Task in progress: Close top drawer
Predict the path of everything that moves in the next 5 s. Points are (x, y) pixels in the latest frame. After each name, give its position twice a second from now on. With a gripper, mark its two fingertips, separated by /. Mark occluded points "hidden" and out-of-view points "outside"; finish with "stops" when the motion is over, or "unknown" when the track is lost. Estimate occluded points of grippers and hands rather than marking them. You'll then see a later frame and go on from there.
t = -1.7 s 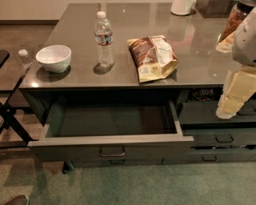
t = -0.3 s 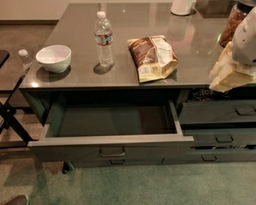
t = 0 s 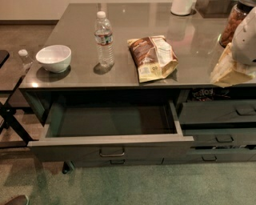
robot gripper with yellow fingers: (212, 78)/(212, 82) (208, 101)/(209, 106) (203, 119)/(204, 124) (197, 133)/(198, 137) (185, 151)/(187, 155) (179, 158)/(181, 163) (171, 160)/(172, 164) (163, 157)/(164, 160) (160, 153)/(161, 156) (159, 151)/(160, 155) (159, 150)/(160, 154)

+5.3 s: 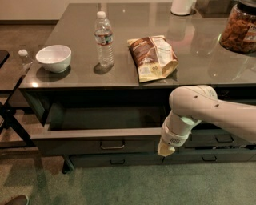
dark grey drawer with metal handle: (112, 123) (113, 120) (113, 111) stops
robot gripper with yellow fingers: (159, 150)/(160, 154) (160, 145)/(160, 159) (162, 131)/(163, 174) (161, 134)/(162, 170) (159, 142)/(160, 163) (159, 145)/(160, 153) (160, 142)/(161, 145) (159, 136)/(160, 139) (158, 130)/(159, 133) (158, 128)/(159, 131) (158, 127)/(159, 131)

